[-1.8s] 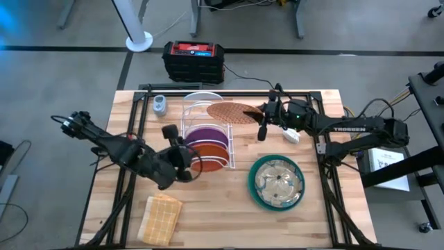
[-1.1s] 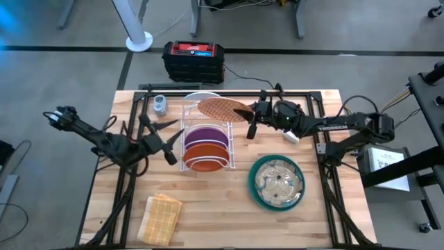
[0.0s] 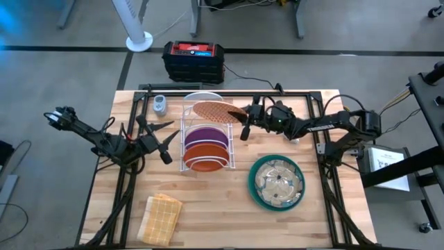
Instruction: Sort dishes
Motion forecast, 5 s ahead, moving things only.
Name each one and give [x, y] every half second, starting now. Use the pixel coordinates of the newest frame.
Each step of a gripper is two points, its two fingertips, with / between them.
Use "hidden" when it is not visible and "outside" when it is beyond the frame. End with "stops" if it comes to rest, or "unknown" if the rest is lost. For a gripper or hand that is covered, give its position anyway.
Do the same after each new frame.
orange patterned plate: [220, 112] [216, 116] [216, 117] [216, 119] [216, 119] [215, 123] [212, 127] [210, 128] stops
robot's right gripper: [229, 110]/[230, 109] [226, 114]/[227, 113] [225, 116]/[226, 115] [225, 117]/[225, 116] [225, 117]/[225, 116] [225, 120]/[225, 119] [220, 122]/[221, 121] [218, 122]/[219, 122] [216, 122]/[216, 121] stops

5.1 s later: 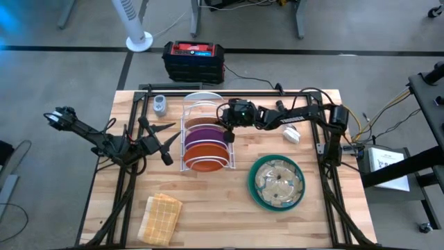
robot's right gripper: [214, 122]/[215, 121] [212, 122]/[212, 121] [212, 123]/[212, 120] [212, 123]/[213, 120] [214, 127]/[215, 120] [217, 128]/[218, 121] [223, 129]/[225, 119] [234, 130]/[236, 120] [234, 122]/[235, 120] [230, 120]/[230, 120] [227, 120]/[227, 120]

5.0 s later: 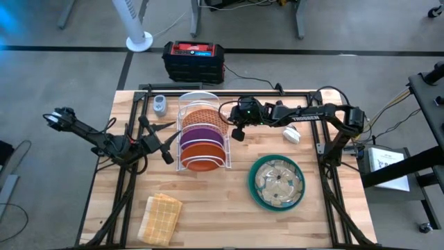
robot's left gripper: [176, 122]/[180, 130] [176, 121]/[180, 129] [176, 121]/[180, 129] [176, 121]/[180, 129] [176, 122]/[181, 129] [176, 122]/[181, 129] [181, 127]/[186, 135] [205, 140]/[208, 148] [227, 161]/[229, 170] [239, 178]/[240, 186] [248, 185]/[248, 193]
robot's right gripper: [227, 120]/[227, 120] [226, 119]/[226, 119] [224, 118]/[224, 118] [226, 119]/[226, 119] [224, 120]/[224, 120] [222, 118]/[222, 118] [251, 128]/[251, 128] [267, 149]/[267, 149] [276, 158]/[276, 158] [281, 162]/[282, 158] [282, 167]/[283, 160]

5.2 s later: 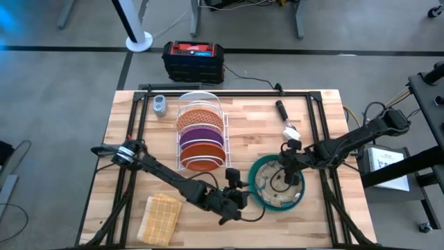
shiny metal plate: [279, 183] [279, 183] [279, 183] [277, 187] [275, 190] [272, 189] [271, 188] [268, 189] stops
teal plate: [276, 183] [276, 183] [276, 183] [274, 185] [273, 187] [270, 186] [270, 185] [269, 186] stops
robot's left gripper: [250, 184]/[250, 192] [255, 184]/[256, 192] [260, 186]/[261, 193] [258, 182]/[259, 189] [259, 180]/[260, 187] [255, 193]/[254, 200] [253, 191]/[253, 198] [252, 183]/[253, 190] [253, 182]/[254, 189] [256, 181]/[256, 189] [259, 182]/[260, 190]
robot's right gripper: [280, 168]/[281, 161] [280, 166]/[280, 159] [280, 165]/[282, 158] [279, 173]/[280, 167] [278, 174]/[280, 170] [277, 169]/[278, 167] [276, 170]/[278, 167] [273, 174]/[274, 171] [273, 172]/[273, 172] stops

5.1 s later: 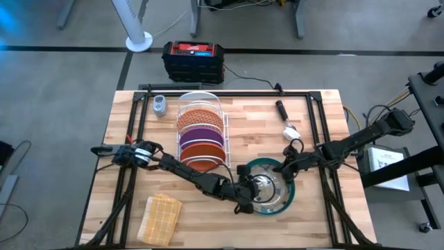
shiny metal plate: [267, 188] [268, 187] [268, 184] [270, 179] [272, 175] [273, 174] [269, 176] [267, 178] [264, 177] stops
robot's left gripper: [260, 182]/[261, 190] [263, 181]/[264, 188] [264, 178]/[264, 186] [261, 166]/[264, 174] [258, 158]/[262, 165] [255, 153]/[257, 161] [250, 153]/[252, 163] [243, 163]/[245, 172] [238, 169]/[240, 181] [239, 170]/[242, 183] [242, 169]/[245, 180]
robot's right gripper: [274, 169]/[274, 169] [275, 168]/[275, 168] [276, 167]/[276, 167] [280, 159]/[280, 159] [280, 157]/[280, 157] [282, 155]/[282, 155] [281, 159]/[281, 159] [282, 163]/[282, 163] [282, 167]/[282, 167] stops

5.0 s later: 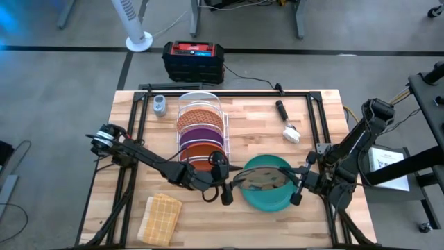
shiny metal plate: [262, 178] [263, 180] [264, 181] [265, 181] [266, 180] [266, 178] [266, 178] [263, 169] [261, 143] [256, 120] [250, 109]
robot's left gripper: [242, 169]/[245, 180] [244, 172]/[244, 173] [244, 173]/[244, 173] [246, 175]/[246, 175] [247, 173]/[247, 174] [246, 172]/[247, 173] [246, 172]/[247, 176] [237, 158]/[241, 171] [213, 136]/[219, 149] [191, 108]/[200, 119] [180, 98]/[189, 108]
robot's right gripper: [281, 168]/[281, 168] [281, 168]/[281, 168] [279, 173]/[281, 169] [278, 181]/[280, 169] [277, 184]/[278, 172] [277, 175]/[278, 172] [277, 176]/[278, 173] [274, 168]/[275, 166] [271, 145]/[272, 143] [266, 119]/[267, 117] [259, 104]/[260, 103]

